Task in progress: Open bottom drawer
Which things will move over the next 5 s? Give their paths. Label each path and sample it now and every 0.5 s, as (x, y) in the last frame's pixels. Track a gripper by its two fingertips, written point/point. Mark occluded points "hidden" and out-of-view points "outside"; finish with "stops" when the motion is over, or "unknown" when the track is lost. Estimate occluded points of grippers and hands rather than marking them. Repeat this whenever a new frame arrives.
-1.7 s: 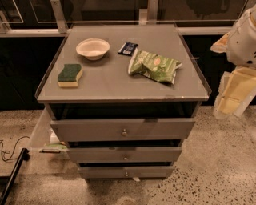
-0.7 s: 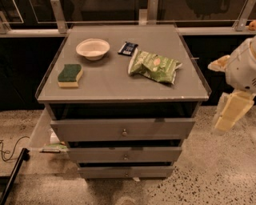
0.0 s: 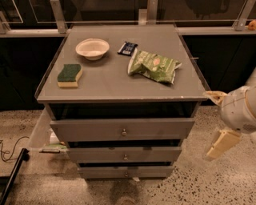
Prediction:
robot gripper with yellow fingers: (203, 94)/(206, 158) (198, 97)/(203, 159) (194, 105)/(198, 165) (191, 115)/(192, 175) (186, 126)/(184, 183) (182, 134)/(178, 187) (181, 135)/(177, 189) (175, 143)/(173, 195) (170, 150)/(169, 198) (168, 153)/(167, 198) (164, 156)/(164, 200)

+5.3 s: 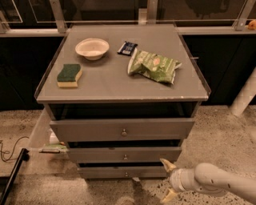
robot gripper with yellow fingers: (160, 159)/(162, 202) (160, 163)/(161, 203) (160, 165)/(161, 203) (159, 164)/(159, 201) (157, 163)/(156, 200) (154, 163)/(153, 197) (154, 162)/(152, 195) (153, 162)/(150, 192) (153, 162)/(149, 189) (153, 162)/(148, 186) (151, 163)/(147, 179)

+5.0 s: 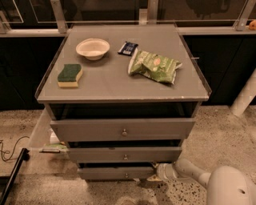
gray bottom drawer: (126, 172) (125, 174) (125, 175) (125, 175) (125, 175) (125, 175) (126, 176) (125, 176) (125, 177) (125, 178) (125, 179)
robot gripper with yellow fingers: (151, 163)/(147, 179) (149, 167)/(147, 179) (148, 168)/(148, 179) (149, 169)/(148, 179) (149, 169)/(148, 179) (151, 167)/(150, 181) (155, 166)/(152, 195) (158, 168)/(154, 199) (158, 171)/(155, 197) (157, 173)/(155, 192) (157, 176)/(155, 186)

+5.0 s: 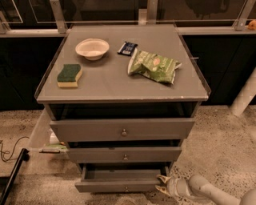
gray bottom drawer: (125, 179) (125, 180) (125, 181) (125, 181) (125, 181) (125, 181) (125, 182) (125, 185) stops
robot gripper with yellow fingers: (157, 176)/(155, 186) (157, 177)/(155, 187) (157, 178)/(156, 188) (157, 178)/(156, 189) (157, 175)/(156, 197) (157, 172)/(156, 201) (156, 177)/(154, 195) (160, 186)/(160, 198) (161, 188)/(161, 197) stops

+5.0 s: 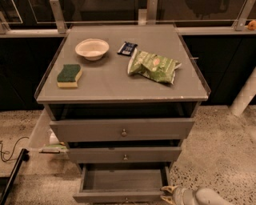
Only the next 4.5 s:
robot gripper with yellow fingers: (161, 189)/(160, 197) (162, 182)/(162, 201) (163, 175)/(164, 203) (161, 181)/(159, 202) (160, 185)/(158, 197) (161, 188)/(159, 200) (162, 191)/(161, 202) (161, 191)/(160, 201) (162, 190)/(162, 203) (163, 189)/(163, 203)

